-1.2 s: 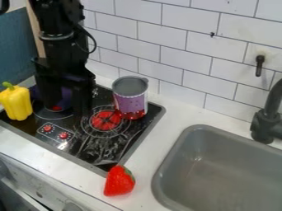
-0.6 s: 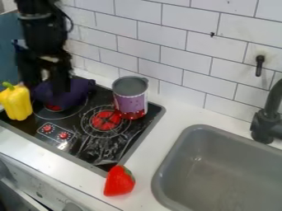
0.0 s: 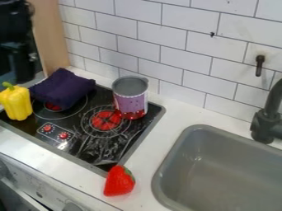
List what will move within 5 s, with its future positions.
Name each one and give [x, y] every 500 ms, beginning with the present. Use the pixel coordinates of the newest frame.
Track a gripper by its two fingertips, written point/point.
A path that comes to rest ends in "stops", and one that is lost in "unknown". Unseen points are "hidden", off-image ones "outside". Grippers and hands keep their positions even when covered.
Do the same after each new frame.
yellow bell pepper: [16, 102] [16, 102] [16, 102] [16, 102] [16, 102] [16, 103] [22, 98] [60, 91] [112, 94] [141, 109] [153, 128]
black robot gripper: [0, 76]/[24, 83] [0, 75]/[14, 83] [0, 81]/[15, 89] [0, 84]/[12, 92] [0, 86]/[13, 94] [4, 87]/[11, 92] [13, 82]/[17, 84] [50, 76]/[54, 79] [103, 80]/[106, 83] [136, 94]/[138, 98] [149, 113]/[152, 117]

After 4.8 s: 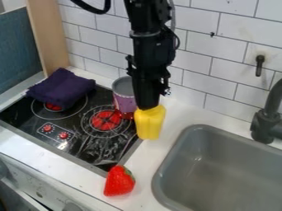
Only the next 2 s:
yellow bell pepper: [149, 120] [156, 136] [154, 136] stops
black robot gripper: [146, 105]/[149, 109] [152, 121]/[155, 125] [149, 121]/[152, 124] [135, 111]/[153, 121] [117, 99]/[139, 110]

